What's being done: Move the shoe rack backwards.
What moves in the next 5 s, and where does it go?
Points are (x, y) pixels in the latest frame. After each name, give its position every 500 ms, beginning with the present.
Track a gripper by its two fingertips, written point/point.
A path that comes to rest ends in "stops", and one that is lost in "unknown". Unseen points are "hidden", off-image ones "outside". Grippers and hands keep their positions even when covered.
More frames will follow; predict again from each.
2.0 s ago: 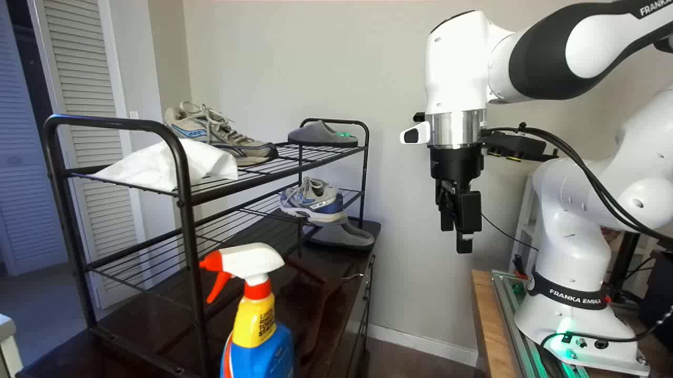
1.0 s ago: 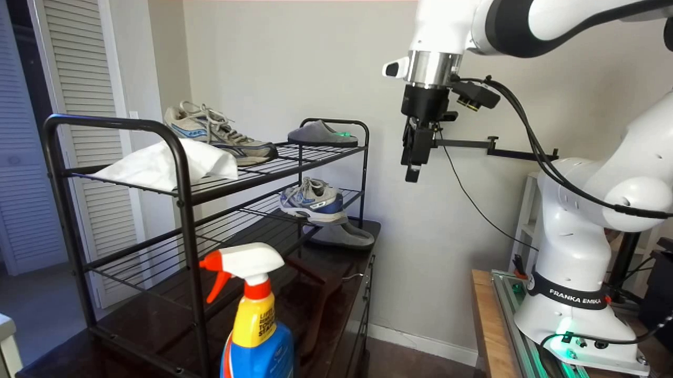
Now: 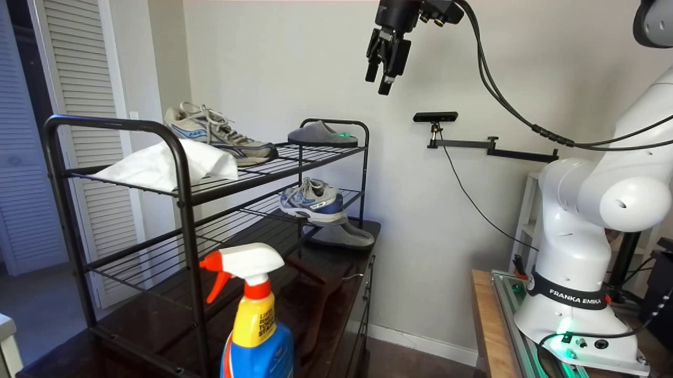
gripper: (370, 81)/(381, 94) (351, 75)/(365, 89) (342, 84)/(364, 94) (305, 86)/(327, 97) (300, 87)/(324, 98) (302, 104)/(327, 111) (299, 126)/(324, 129) (295, 137)/(319, 138) (292, 138)/(315, 140) (294, 149)/(316, 151) (294, 158)/(316, 159)

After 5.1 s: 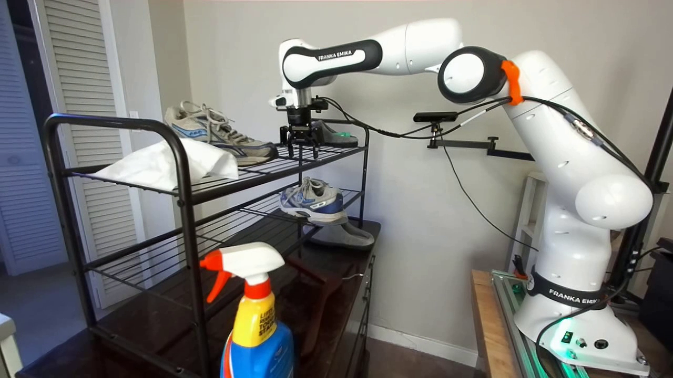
gripper: (294, 157)/(316, 158) (295, 154)/(312, 156) (296, 155)/(312, 156) (296, 154)/(312, 155) (292, 154)/(308, 155) stops

